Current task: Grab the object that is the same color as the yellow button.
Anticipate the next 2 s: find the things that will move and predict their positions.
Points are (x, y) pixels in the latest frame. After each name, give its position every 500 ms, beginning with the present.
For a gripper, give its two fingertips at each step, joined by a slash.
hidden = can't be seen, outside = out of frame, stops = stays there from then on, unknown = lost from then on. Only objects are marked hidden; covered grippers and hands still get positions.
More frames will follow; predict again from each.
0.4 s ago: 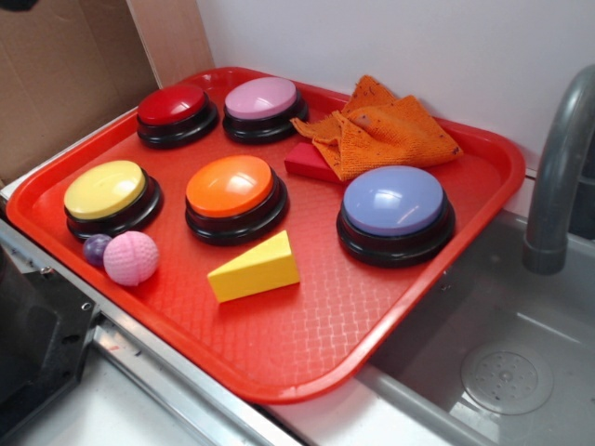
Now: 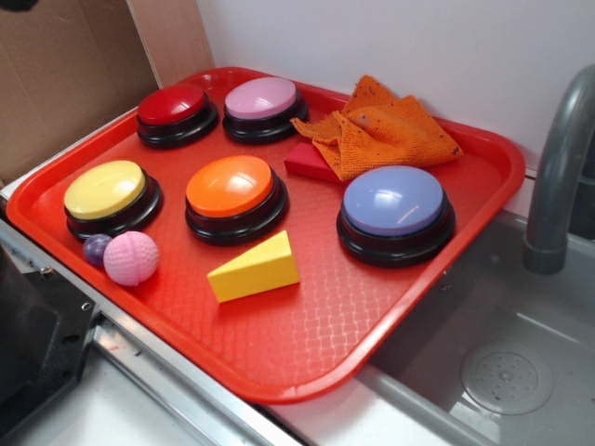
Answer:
robot's right gripper: outside/(20, 1) (77, 78)/(107, 101) (164, 184)/(217, 217) (232, 253)/(286, 295) (254, 281)/(291, 311)

